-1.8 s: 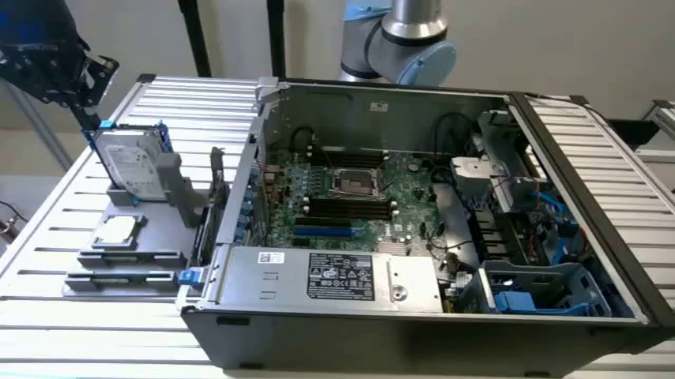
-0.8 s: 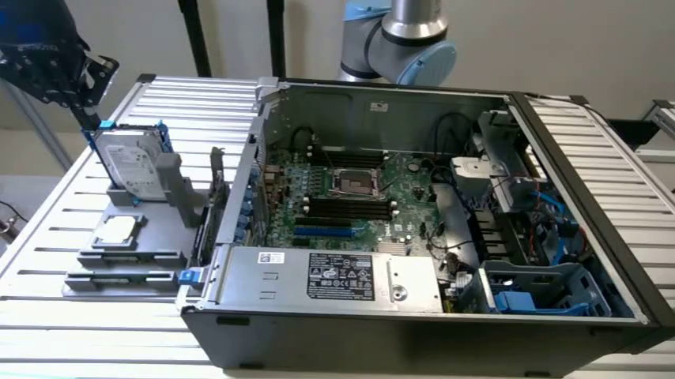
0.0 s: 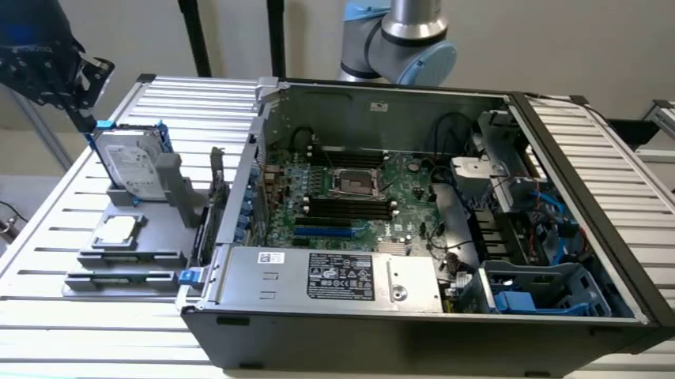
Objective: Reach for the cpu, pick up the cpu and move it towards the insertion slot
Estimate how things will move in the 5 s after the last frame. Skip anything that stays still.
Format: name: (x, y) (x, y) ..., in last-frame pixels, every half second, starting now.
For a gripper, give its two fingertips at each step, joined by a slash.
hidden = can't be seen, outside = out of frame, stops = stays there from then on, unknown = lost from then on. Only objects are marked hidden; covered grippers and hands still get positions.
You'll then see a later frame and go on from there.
black two-finger gripper: (85, 133)/(92, 131) (80, 137)/(86, 135) (74, 141)/(81, 139) (69, 145)/(76, 143) (61, 145)/(82, 144) (54, 146)/(90, 147) (50, 148)/(98, 149) (52, 156)/(100, 157) (55, 164)/(102, 165) (56, 172)/(103, 173) (58, 179)/(104, 180)

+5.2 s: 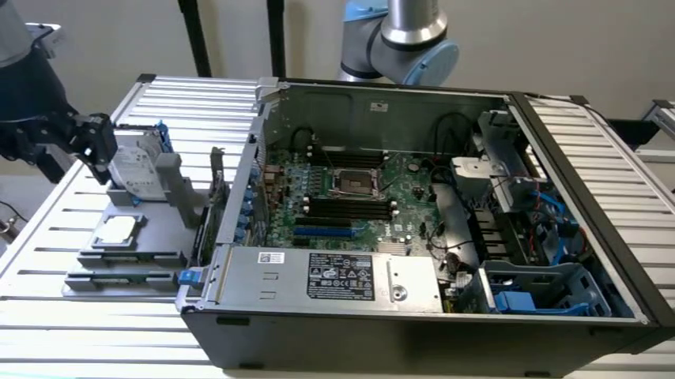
black two-finger gripper: (58, 182)/(104, 183) (60, 189)/(106, 190) (63, 195)/(108, 196) (65, 200)/(111, 201) (69, 204)/(113, 205) (72, 208)/(116, 209) (76, 212)/(118, 213) (79, 216)/(121, 217) (83, 219)/(125, 220) (86, 222)/(128, 223) (89, 225)/(130, 226)

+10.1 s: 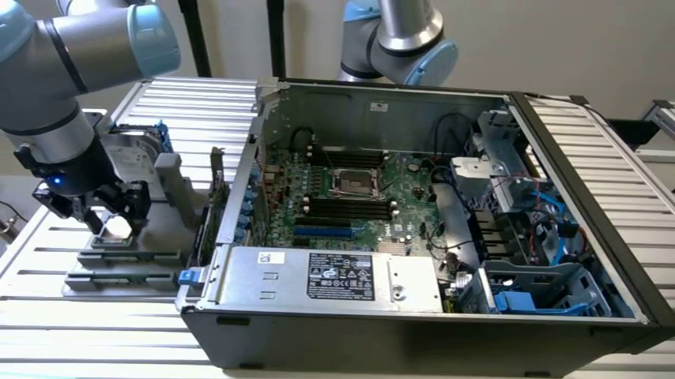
silver square CPU: (118, 228) (118, 228) (118, 228) (118, 228) (117, 226) (114, 221) (109, 213) (103, 202) (99, 190) (98, 179) (106, 168)
black two-finger gripper: (98, 234)/(138, 234) (100, 234)/(137, 234) (102, 234)/(136, 234) (103, 235)/(135, 235) (102, 233)/(134, 232) (99, 228)/(131, 227) (93, 219)/(125, 218) (86, 208)/(120, 207) (82, 197)/(117, 196) (83, 187)/(118, 185) (90, 175)/(126, 174)

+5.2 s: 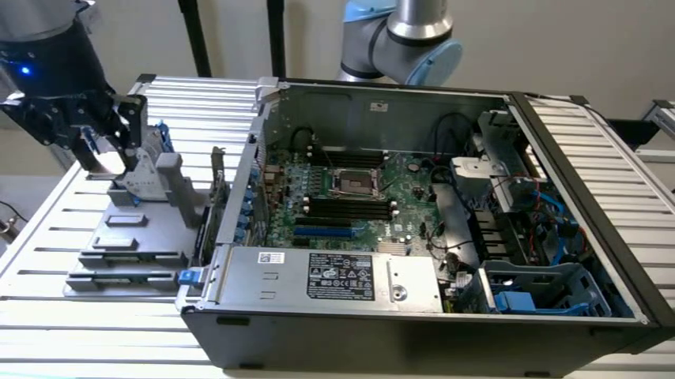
silver square CPU: (109, 164) (121, 151) (134, 140) (149, 132) (168, 128) (187, 126) (206, 126) (225, 125) (244, 125) (264, 125) (284, 125)
black two-finger gripper: (93, 171)/(130, 169) (102, 156)/(142, 156) (114, 145)/(156, 145) (129, 136)/(172, 137) (146, 131)/(191, 132) (165, 128)/(210, 131) (184, 128)/(228, 131) (204, 128)/(247, 131) (223, 129)/(266, 131) (243, 129)/(286, 131) (262, 129)/(305, 131)

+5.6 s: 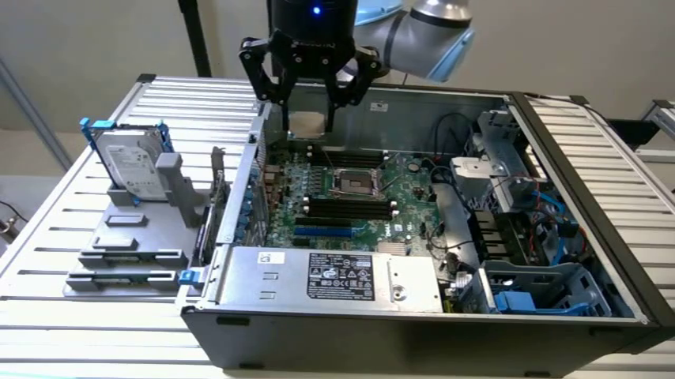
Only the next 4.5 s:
silver square CPU: (307, 125) (320, 121) (333, 116) (344, 112) (350, 109) (355, 111) (359, 113) (362, 113) stops
black two-finger gripper: (286, 130)/(328, 132) (299, 125)/(340, 127) (312, 121)/(352, 123) (324, 117)/(363, 119) (331, 114)/(369, 116) (337, 115)/(374, 117) (342, 116)/(377, 118) (344, 116)/(379, 118) stops

